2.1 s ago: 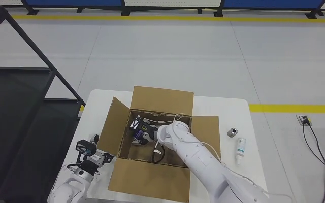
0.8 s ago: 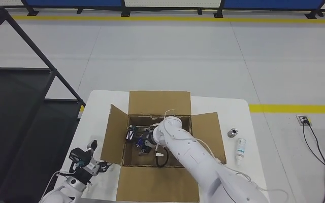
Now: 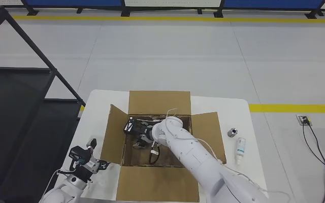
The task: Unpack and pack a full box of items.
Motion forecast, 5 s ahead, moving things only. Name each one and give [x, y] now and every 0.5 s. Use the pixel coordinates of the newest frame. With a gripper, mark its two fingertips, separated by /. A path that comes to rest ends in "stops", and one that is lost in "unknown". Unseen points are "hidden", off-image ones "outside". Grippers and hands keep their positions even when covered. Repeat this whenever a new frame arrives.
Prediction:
blue spray can: [143, 138] [141, 139] [141, 139] [143, 136] [149, 131] [160, 127] [172, 124] [195, 126] [248, 145] [232, 156] [227, 157]
robot's left gripper: [92, 138]/[118, 154] [93, 138]/[119, 154] [92, 138]/[119, 154] [95, 138]/[121, 154] [99, 137]/[125, 155] [92, 134]/[119, 151] [69, 137]/[100, 154] [59, 140]/[90, 160] [64, 136]/[95, 157] stops
robot's right gripper: [133, 148]/[145, 123] [135, 149]/[150, 126] [138, 143]/[147, 131] [142, 137]/[145, 131] [148, 139]/[152, 133] [158, 142]/[163, 136] [162, 135]/[168, 130] [192, 130]/[200, 126] [246, 151]/[253, 152] [227, 161]/[233, 162] [221, 161]/[237, 164]

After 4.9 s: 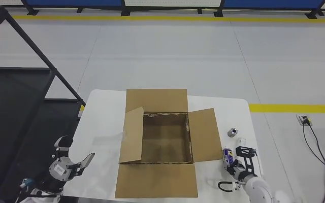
cardboard box: [159, 142] [159, 142] [159, 142] [159, 142] [159, 142] [159, 142] [159, 142] [158, 141] [156, 141] [156, 140] [152, 139]
blue spray can: [228, 157] [223, 159] [216, 159] [209, 159] [207, 159] stops
robot's left gripper: [64, 135]/[95, 155] [63, 137]/[94, 157] [58, 138]/[89, 158] [48, 140]/[79, 155] [78, 145]/[108, 170] [105, 143]/[132, 167] [114, 138]/[141, 159] [80, 135]/[118, 148] [63, 137]/[102, 148] stops
robot's right gripper: [224, 161]/[235, 163] [222, 157]/[243, 160] [244, 142]/[244, 142] [229, 140]/[244, 139] [195, 135]/[218, 129] [208, 140]/[227, 134] [216, 140]/[233, 133] [212, 136]/[231, 130] [220, 132]/[239, 135] [216, 146]/[232, 144] [192, 139]/[213, 136]

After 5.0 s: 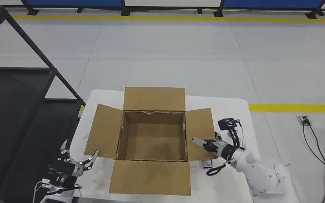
blue spray can: [207, 158] [207, 158] [207, 158] [207, 158] [209, 158] [213, 157] [219, 157] [224, 156] [225, 153] [224, 140] [185, 127]
robot's left gripper: [64, 139]/[101, 150] [58, 139]/[96, 148] [58, 137]/[96, 145] [55, 137]/[94, 146] [55, 138]/[94, 146] [56, 137]/[94, 146] [55, 136]/[93, 145] [54, 135]/[93, 143] [52, 134]/[91, 142] [51, 135]/[90, 143] [42, 140]/[82, 146]
robot's right gripper: [192, 139]/[213, 136] [201, 144]/[225, 140] [205, 165]/[234, 159] [196, 163]/[224, 157] [199, 162]/[219, 158] [213, 159]/[219, 158] [214, 162]/[228, 161] [209, 161]/[237, 160] [218, 160]/[228, 160] [218, 141]/[229, 141] [181, 130]/[191, 126]

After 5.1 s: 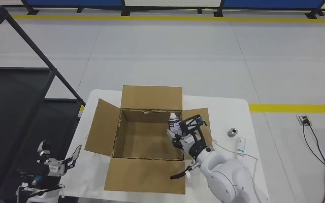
blue spray can: [175, 125] [153, 130] [149, 135] [144, 138] [141, 139] [143, 138] [147, 137] stops
white spray bottle: [240, 150] [240, 150] [240, 150] [240, 150] [240, 150] [240, 150] [240, 150] [241, 147] [228, 133] [187, 125] [160, 134]
robot's left gripper: [42, 141]/[82, 146] [33, 146]/[74, 150] [31, 146]/[72, 150] [37, 143]/[78, 149] [43, 141]/[83, 149] [48, 139]/[87, 149] [51, 139]/[89, 149] [49, 139]/[88, 149] [43, 140]/[83, 149] [33, 147]/[74, 153] [25, 148]/[67, 154]
robot's right gripper: [168, 130]/[178, 125] [150, 134]/[159, 130] [137, 138]/[160, 127] [144, 140]/[162, 129] [212, 130]/[212, 130] [230, 138]/[254, 148] [233, 145]/[253, 153] [233, 148]/[245, 152] [236, 131]/[244, 133] [167, 126]/[174, 123] [158, 135]/[165, 132]

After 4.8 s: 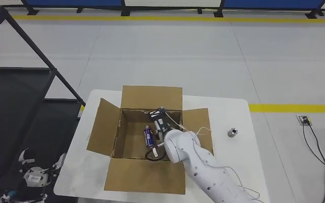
blue spray can: [149, 137] [149, 137] [149, 137] [149, 137] [149, 137] [149, 137] [149, 137] [149, 137] [146, 138] [141, 140] [134, 142]
white spray bottle: [160, 131] [159, 138] [159, 139] [159, 139] [159, 139] [159, 139] [159, 139] hidden hidden [149, 143] [145, 144]
small metal cylinder: [232, 132] [232, 132] hidden [232, 132] [232, 126] [232, 118] [195, 126] hidden hidden hidden hidden
robot's left gripper: [26, 149]/[67, 154] [28, 147]/[69, 153] [32, 146]/[73, 153] [41, 143]/[81, 152] [42, 143]/[82, 152] [40, 143]/[81, 151] [37, 146]/[78, 153] [29, 151]/[70, 157] [28, 151]/[69, 158] [25, 152]/[67, 158] [29, 148]/[69, 156]
robot's right gripper: [158, 131]/[164, 128] [148, 134]/[170, 126] [204, 108]/[235, 114] [223, 123]/[249, 133] [222, 127]/[244, 135] [232, 122]/[237, 124] [192, 117]/[198, 116] [159, 127]/[164, 125] [159, 129]/[168, 126] [155, 128]/[167, 124] [143, 130]/[164, 122]

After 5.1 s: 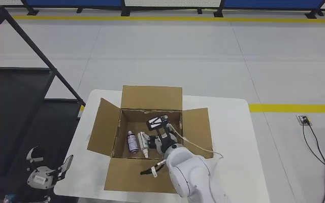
robot's left gripper: [35, 147]/[74, 157] [43, 144]/[79, 156] [91, 140]/[116, 164] [118, 139]/[139, 168] [124, 138]/[145, 165] [122, 138]/[142, 165] [121, 139]/[139, 166] [121, 136]/[140, 160] [115, 135]/[134, 161] [80, 153]/[98, 177] [89, 163]/[107, 186]
robot's right gripper: [141, 136]/[168, 124] [139, 137]/[169, 125] [185, 114]/[209, 116] [210, 122]/[226, 130] [196, 129]/[205, 127] [168, 122]/[178, 126] [156, 119]/[170, 126] [153, 122]/[170, 125] [154, 117]/[170, 120] [157, 113]/[173, 116] [169, 98]/[178, 106]

